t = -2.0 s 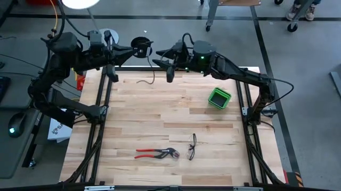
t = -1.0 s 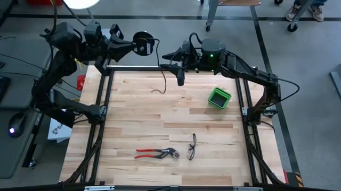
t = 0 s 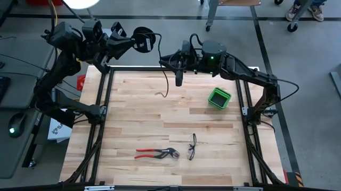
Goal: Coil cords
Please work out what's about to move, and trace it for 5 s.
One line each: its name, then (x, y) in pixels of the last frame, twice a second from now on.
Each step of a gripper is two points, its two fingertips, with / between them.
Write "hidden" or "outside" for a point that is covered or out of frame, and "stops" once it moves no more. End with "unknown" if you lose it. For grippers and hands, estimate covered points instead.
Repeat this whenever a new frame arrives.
black spool of cord: (144, 40) (152, 36) (160, 32) (170, 44) (168, 46) (157, 41) (145, 35) (147, 36) (144, 31) (142, 28) (143, 25)
robot's left gripper: (136, 41)/(136, 41) (139, 34)/(139, 34) (153, 30)/(153, 30) (162, 39)/(162, 39) (161, 42)/(161, 42) (151, 33)/(151, 33) (139, 34)/(139, 34) (139, 35)/(139, 35) (137, 29)/(137, 29) (135, 27)/(135, 27) (134, 25)/(134, 25)
robot's right gripper: (159, 63)/(160, 60) (157, 65)/(157, 65) (147, 72)/(147, 72) (148, 64)/(148, 64) (148, 63)/(148, 63) (148, 64)/(148, 64) (152, 72)/(152, 69) (158, 55)/(162, 48) (156, 57)/(159, 51) (157, 56)/(158, 53) (157, 56)/(157, 56)

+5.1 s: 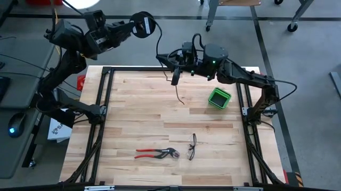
black spool of cord: (143, 25) (161, 39) (164, 45) (159, 46) (154, 43) (151, 32) (157, 24) (166, 33) (166, 41) (164, 38) (159, 30)
robot's left gripper: (135, 24)/(135, 24) (156, 32)/(156, 32) (160, 46)/(160, 46) (151, 39)/(151, 39) (145, 37)/(145, 37) (143, 30)/(143, 30) (149, 18)/(149, 18) (160, 32)/(160, 32) (158, 38)/(158, 38) (158, 34)/(158, 34) (154, 27)/(154, 27)
robot's right gripper: (156, 57)/(156, 57) (145, 67)/(145, 67) (147, 58)/(147, 58) (150, 58)/(150, 58) (159, 58)/(159, 58) (163, 58)/(163, 58) (154, 65)/(154, 65) (148, 60)/(148, 60) (148, 57)/(148, 57) (148, 57)/(148, 57) (147, 61)/(147, 61)

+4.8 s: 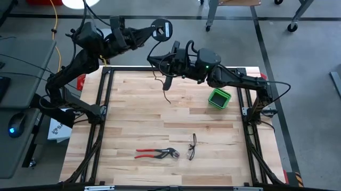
black spool of cord: (161, 30) (155, 30) (156, 28) (165, 36) (169, 42) (167, 50) (160, 62) (151, 66) (148, 62) (147, 56) (147, 50)
robot's left gripper: (155, 28)/(155, 28) (148, 28)/(148, 28) (149, 26)/(149, 26) (160, 29)/(160, 29) (164, 39)/(164, 39) (162, 47)/(162, 47) (155, 57)/(155, 57) (147, 63)/(147, 63) (144, 61)/(144, 61) (144, 51)/(144, 51) (142, 47)/(142, 47)
robot's right gripper: (147, 59)/(147, 59) (150, 63)/(150, 63) (151, 61)/(151, 61) (149, 59)/(149, 59) (150, 54)/(150, 54) (152, 50)/(152, 50) (152, 48)/(152, 48) (152, 48)/(152, 48) (155, 45)/(155, 45) (156, 47)/(156, 47) (156, 51)/(158, 48)

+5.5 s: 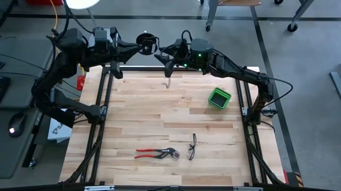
black spool of cord: (147, 44) (147, 45) (147, 46) (145, 47) (145, 48) (147, 49) (149, 46) (151, 40) (154, 37) (161, 42) (166, 47)
robot's left gripper: (142, 46)/(142, 46) (140, 45)/(140, 45) (141, 47)/(141, 47) (137, 49)/(137, 49) (138, 49)/(138, 49) (139, 51)/(139, 51) (140, 51)/(140, 51) (140, 48)/(140, 48) (147, 33)/(147, 33) (154, 34)/(154, 34) (158, 43)/(158, 43)
robot's right gripper: (155, 55)/(159, 50) (161, 56)/(164, 50) (159, 61)/(161, 55) (162, 67)/(163, 62) (164, 67)/(165, 62) (164, 70)/(164, 65) (164, 69)/(164, 66) (164, 70)/(164, 69) (155, 75)/(155, 75) (147, 66)/(147, 66) (149, 57)/(149, 57)

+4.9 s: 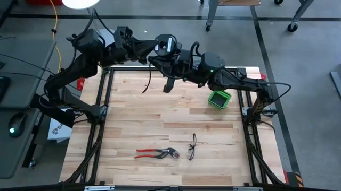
black spool of cord: (166, 46) (166, 55) (159, 62) (152, 64) (147, 64) (145, 58) (144, 47) (144, 41) stops
robot's left gripper: (159, 43)/(159, 43) (160, 49)/(160, 49) (153, 60)/(153, 60) (144, 63)/(144, 63) (142, 65)/(142, 65) (142, 59)/(142, 60) (141, 48)/(141, 48) (141, 43)/(141, 43) stops
robot's right gripper: (149, 58)/(149, 58) (149, 49)/(149, 49) (151, 43)/(151, 43) (150, 45)/(150, 45) (151, 46)/(151, 46) (153, 45)/(153, 45) (155, 46)/(155, 46) (154, 56)/(157, 51) (154, 58)/(156, 53) (157, 61)/(159, 56) (159, 58)/(161, 54)

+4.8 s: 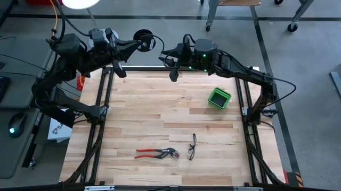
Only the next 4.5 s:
black spool of cord: (144, 41) (148, 40) (147, 38) (155, 44) (164, 50) (165, 53) (158, 68) (151, 77) (149, 82) (147, 83)
robot's left gripper: (140, 42)/(140, 42) (143, 41)/(143, 41) (142, 38)/(142, 39) (157, 40)/(157, 40) (160, 48)/(160, 48) (159, 50)/(159, 50) (154, 66)/(154, 66) (147, 76)/(147, 76) (145, 83)/(145, 83) (145, 82)/(145, 82)
robot's right gripper: (159, 58)/(161, 54) (159, 58)/(161, 54) (159, 59)/(159, 59) (145, 69)/(145, 69) (146, 62)/(146, 62) (148, 55)/(148, 55) (146, 55)/(146, 55) (145, 60)/(145, 60) (147, 67)/(147, 67) (150, 66)/(150, 64)

